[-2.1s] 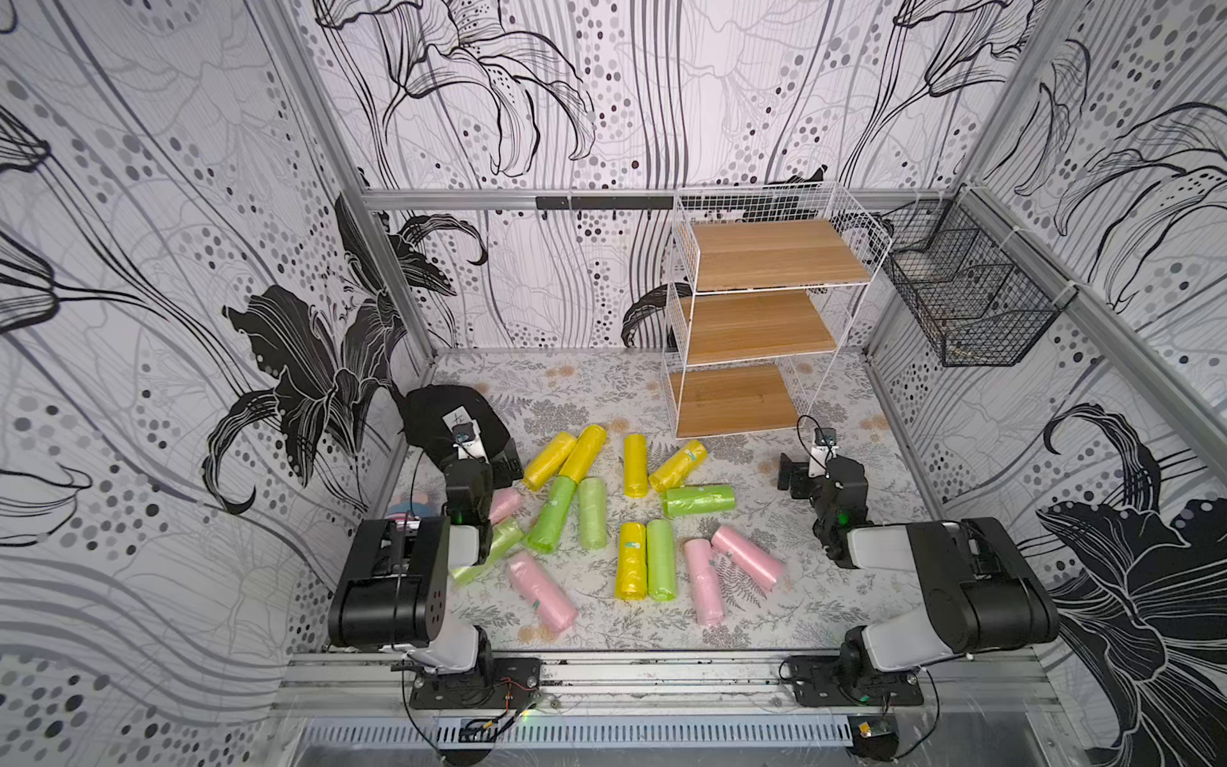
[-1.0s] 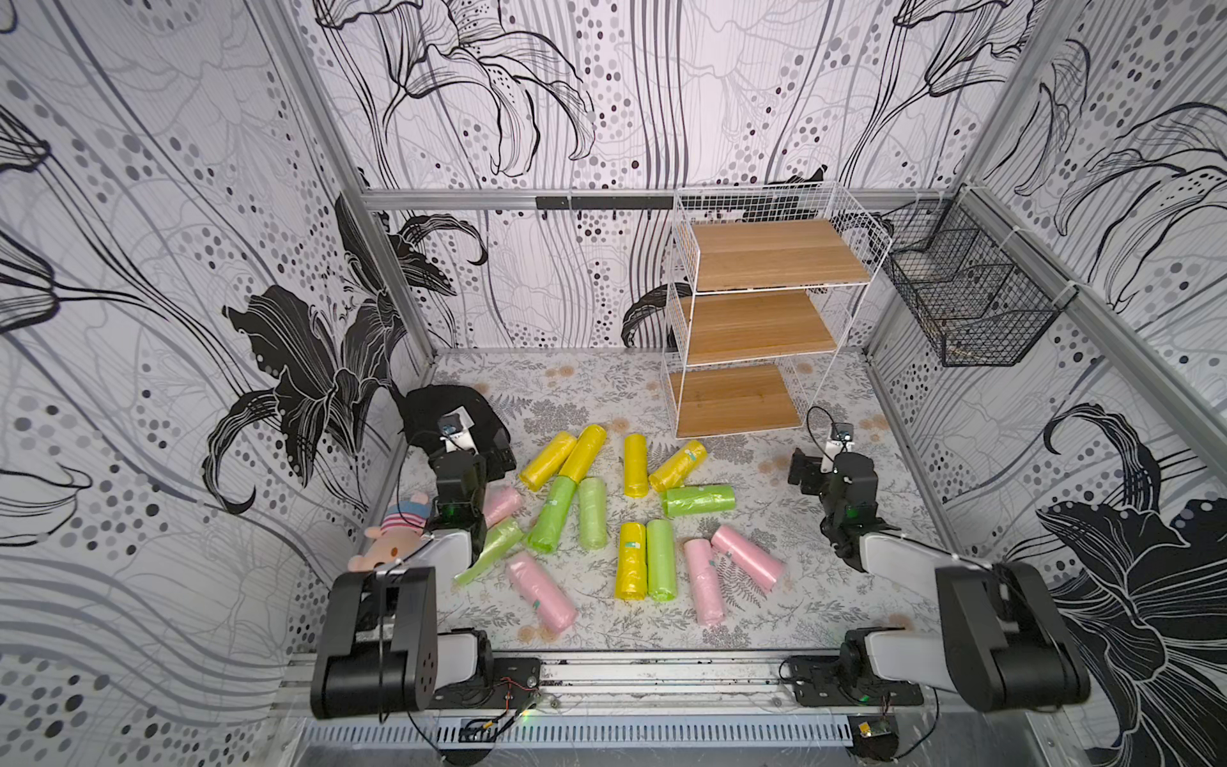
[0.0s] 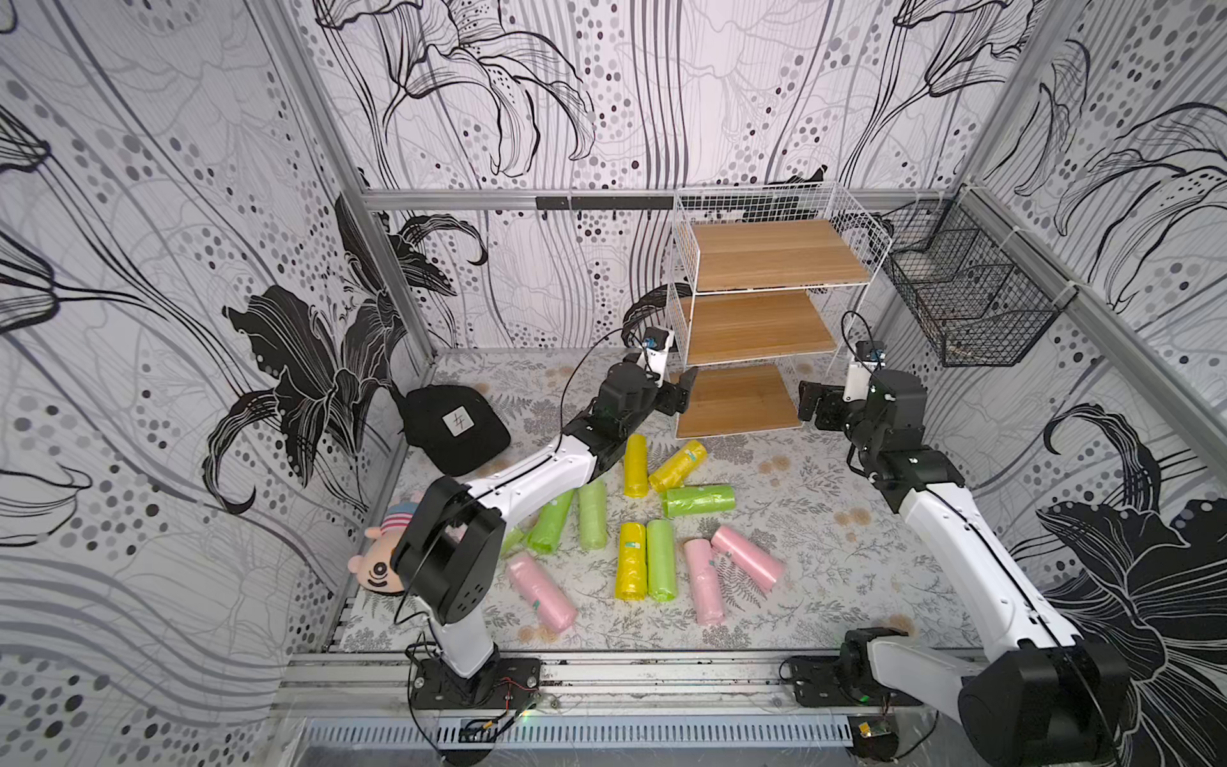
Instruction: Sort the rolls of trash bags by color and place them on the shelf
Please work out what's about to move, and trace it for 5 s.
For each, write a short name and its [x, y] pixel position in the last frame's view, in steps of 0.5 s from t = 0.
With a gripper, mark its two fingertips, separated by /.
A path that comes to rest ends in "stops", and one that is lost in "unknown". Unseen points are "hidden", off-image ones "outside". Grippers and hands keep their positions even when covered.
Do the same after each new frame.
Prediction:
pink trash bag roll: [748, 558] [748, 558] [748, 558] [748, 558] [748, 558] [748, 558] [748, 557] [752, 553] [748, 542] [719, 505] [706, 497]
robot's left gripper: [652, 352]/[690, 366] [644, 331]/[680, 343] [626, 322]/[662, 332] [629, 349]/[669, 356] [653, 478]/[685, 480] [637, 491]/[671, 492] [622, 478]/[656, 475] [621, 481]/[655, 477] [632, 482]/[663, 477] [675, 473]/[703, 466] [696, 475]/[714, 472]
robot's right gripper: [800, 385]/[852, 388] [795, 408]/[845, 410] [784, 421]/[831, 423] [765, 464]/[804, 468] [744, 549]/[784, 546] [735, 566]/[777, 554] [725, 565]/[762, 551] [736, 550]/[764, 547] [736, 542]/[757, 540] [697, 507]/[710, 500] [688, 502]/[700, 495]

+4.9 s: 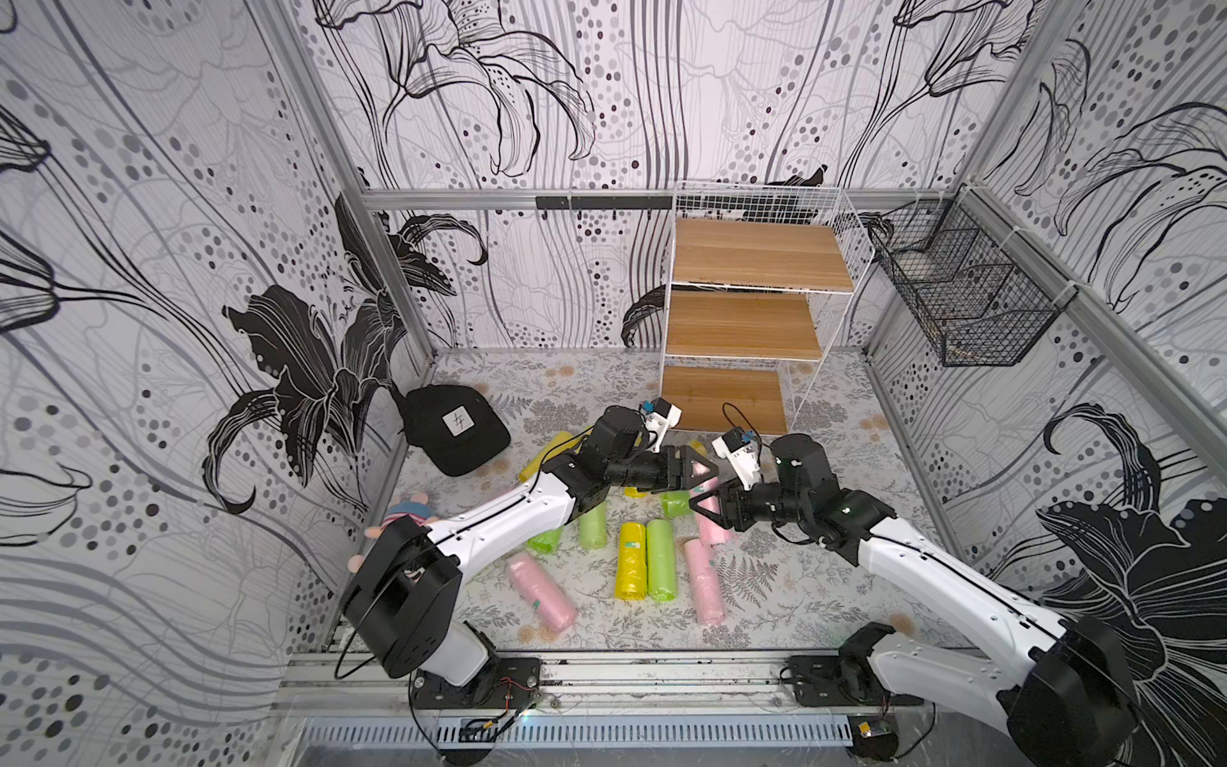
pink trash bag roll: [709, 500] [694, 481] [675, 428] [671, 412] [684, 398] [767, 307] [803, 236] [813, 244] [820, 246] [826, 247] [831, 248]
robot's left gripper: [693, 474]/[715, 469] [682, 459]/[693, 454] [650, 410]/[652, 398] [653, 401]/[651, 389] [657, 403]/[656, 382] [623, 398]/[644, 379] [612, 416]/[644, 402] [613, 417]/[645, 405] [613, 418]/[646, 405] [615, 420]/[647, 407] [615, 441]/[647, 429]
robot's right gripper: [690, 505]/[701, 499] [682, 497]/[710, 479] [680, 438]/[703, 434] [678, 413]/[688, 414] [687, 412]/[694, 412] [768, 319]/[783, 319] [796, 242]/[817, 242] [816, 252]/[835, 251] [823, 252]/[849, 252] [803, 262]/[850, 262] [822, 282]/[873, 287]

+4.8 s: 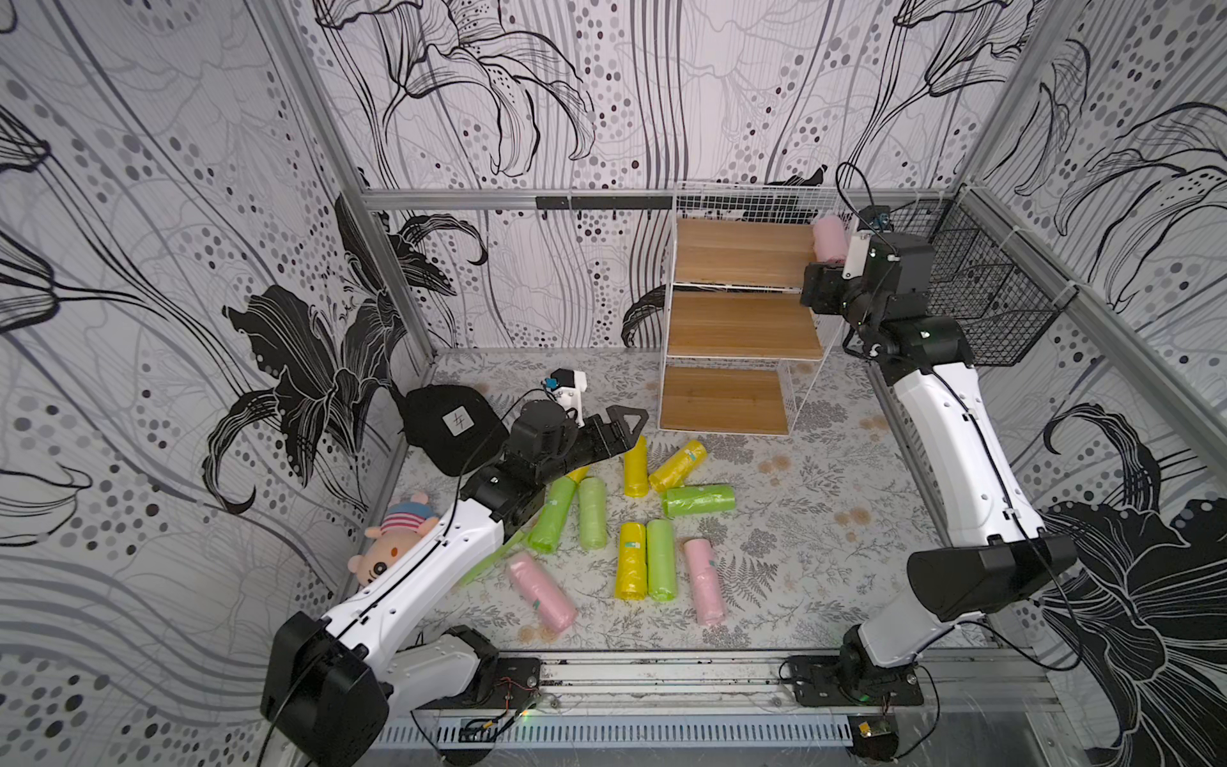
pink trash bag roll: [704, 581] [704, 581] [704, 581] [705, 581] [699, 559] [687, 473] [683, 413] [684, 406] [696, 401] [758, 330] [787, 257]
robot's left gripper: [615, 428]/[648, 416] [634, 491]/[668, 488] [674, 556]/[712, 558] [687, 554]/[723, 552] [693, 547]/[712, 544] [663, 420]/[674, 410] [656, 398]/[661, 389] [658, 391]/[661, 384] [659, 393]/[662, 381] [644, 401]/[665, 382] [653, 408]/[687, 396]
robot's right gripper: [810, 270]/[860, 273] [810, 388]/[856, 391] [795, 469]/[839, 472] [793, 472]/[836, 475] [786, 477]/[828, 479] [746, 439]/[770, 445] [701, 424]/[711, 436] [698, 417]/[702, 424] [704, 413]/[706, 417] [768, 341]/[782, 342] [778, 263]/[801, 263]

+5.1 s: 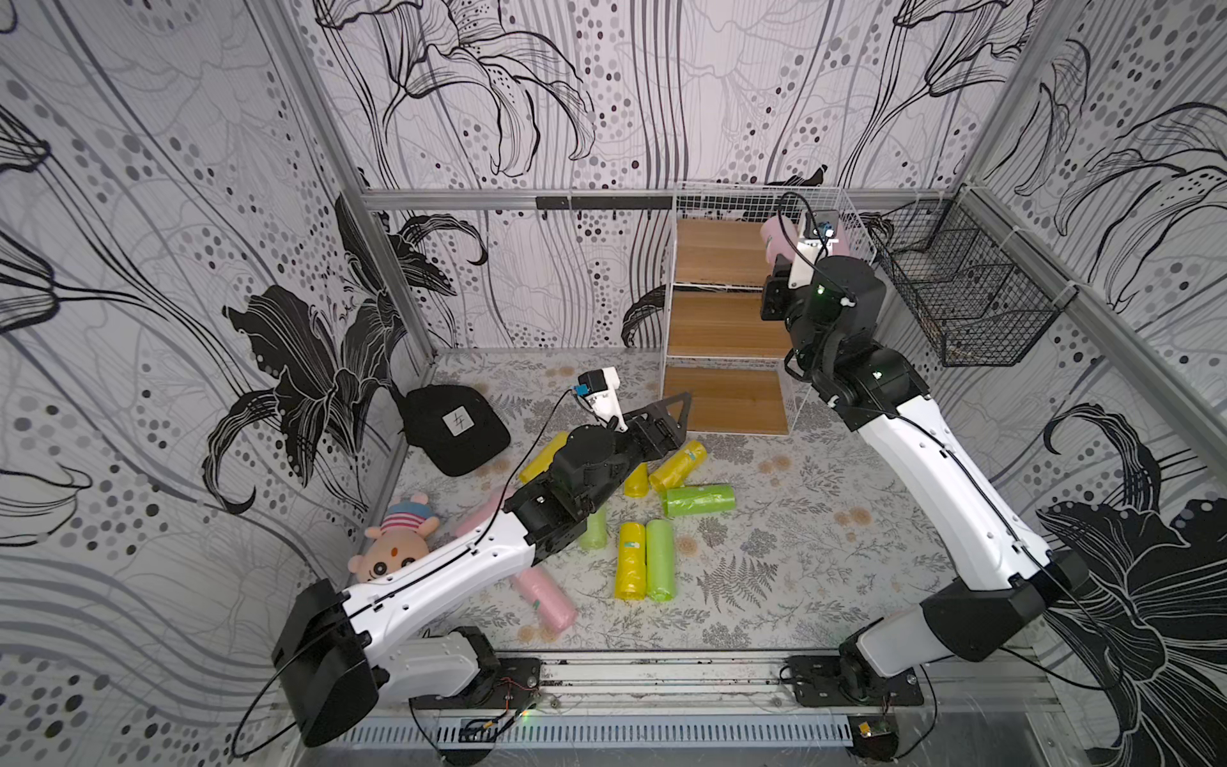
pink trash bag roll: [541, 591] [541, 591] [541, 591] [541, 591] [541, 591] [541, 591] [541, 591] [547, 586] [556, 581] [595, 514] [626, 458]
robot's left gripper: [654, 409]/[687, 397] [654, 410]/[688, 398] [655, 412]/[689, 401] [656, 414]/[689, 403] [641, 431]/[678, 419] [539, 525]/[583, 505] [500, 581]/[534, 551] [522, 577]/[548, 550] [534, 566]/[546, 554] [570, 483]/[576, 471] [603, 432]/[605, 421]
robot's right gripper: [781, 259]/[804, 258] [803, 247]/[825, 247] [798, 255]/[829, 256] [790, 255]/[832, 258] [799, 275]/[846, 279] [736, 418]/[773, 411] [721, 456]/[754, 451] [716, 457]/[747, 453] [713, 461]/[744, 458] [677, 461]/[701, 457] [653, 460]/[677, 459]

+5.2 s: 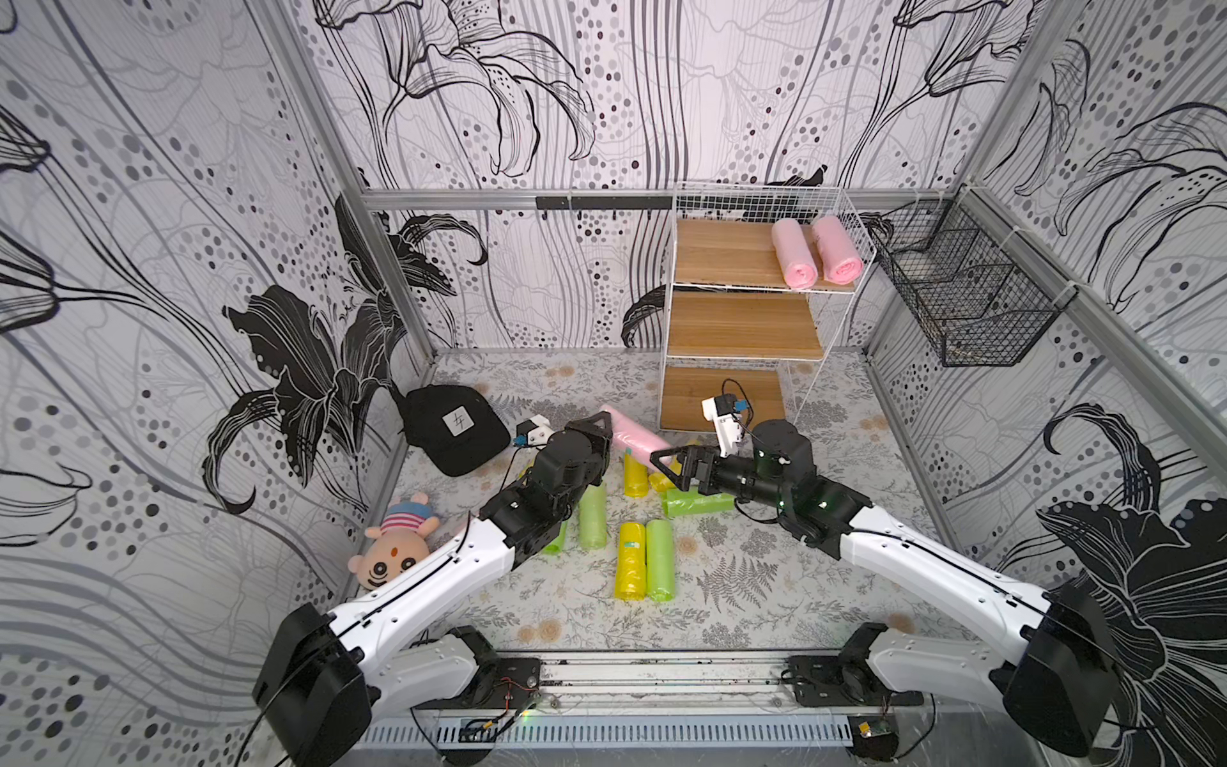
pink trash bag roll: [637, 439] [645, 432] [686, 385] [759, 287] [755, 244] [762, 245] stops
robot's left gripper: [607, 428]/[608, 416] [613, 424]/[613, 412] [618, 432]/[620, 391] [606, 421]/[630, 387] [604, 424]/[633, 393] [602, 428]/[630, 397] [602, 430]/[631, 399] [599, 433]/[628, 402] [589, 434]/[618, 401] [546, 449]/[582, 421] [514, 490]/[550, 460]
robot's right gripper: [651, 458]/[676, 458] [652, 446]/[661, 446] [682, 429]/[695, 428] [765, 307]/[789, 307] [752, 266]/[776, 266] [765, 265]/[787, 265] [765, 261]/[795, 262] [751, 266]/[788, 267] [765, 279]/[807, 283] [743, 338]/[780, 334] [680, 449]/[708, 437]

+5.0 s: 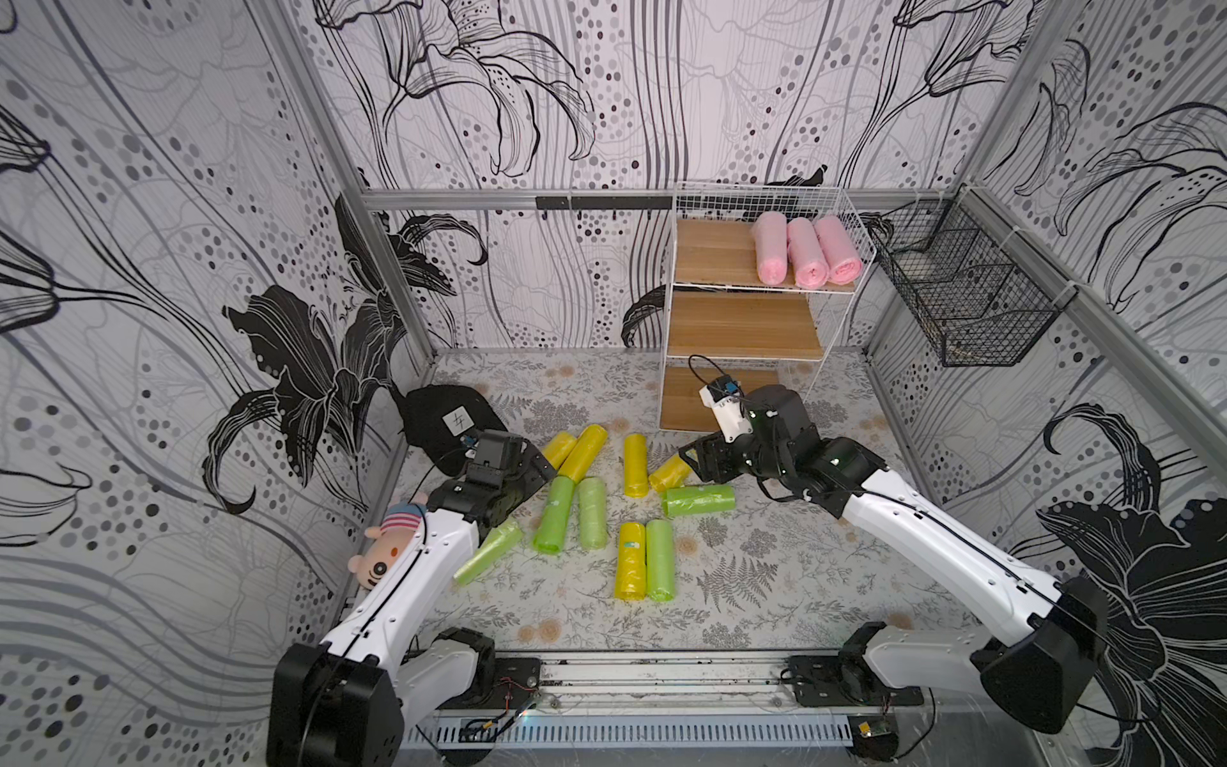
pink trash bag roll: hidden [487, 516] [487, 516] [487, 515] [487, 514] [478, 486] [523, 414] [579, 390] [602, 387] [612, 387] [681, 337]
robot's left gripper: [511, 494]/[547, 463] [494, 486]/[534, 461] [482, 474]/[529, 476] [482, 492]/[524, 501] [492, 498]/[518, 507] [489, 473]/[503, 477] [494, 359]/[507, 354] [564, 374]/[563, 365] [584, 368]/[579, 359] [589, 373]/[579, 355] [566, 372]/[573, 350]
robot's right gripper: [680, 453]/[708, 441] [672, 472]/[698, 461] [670, 478]/[694, 466] [671, 481]/[695, 468] [671, 480]/[695, 468] [673, 478]/[697, 466] [648, 434]/[670, 424] [614, 413]/[629, 410] [624, 396]/[632, 394] [628, 394]/[633, 394] [694, 354]/[708, 350]

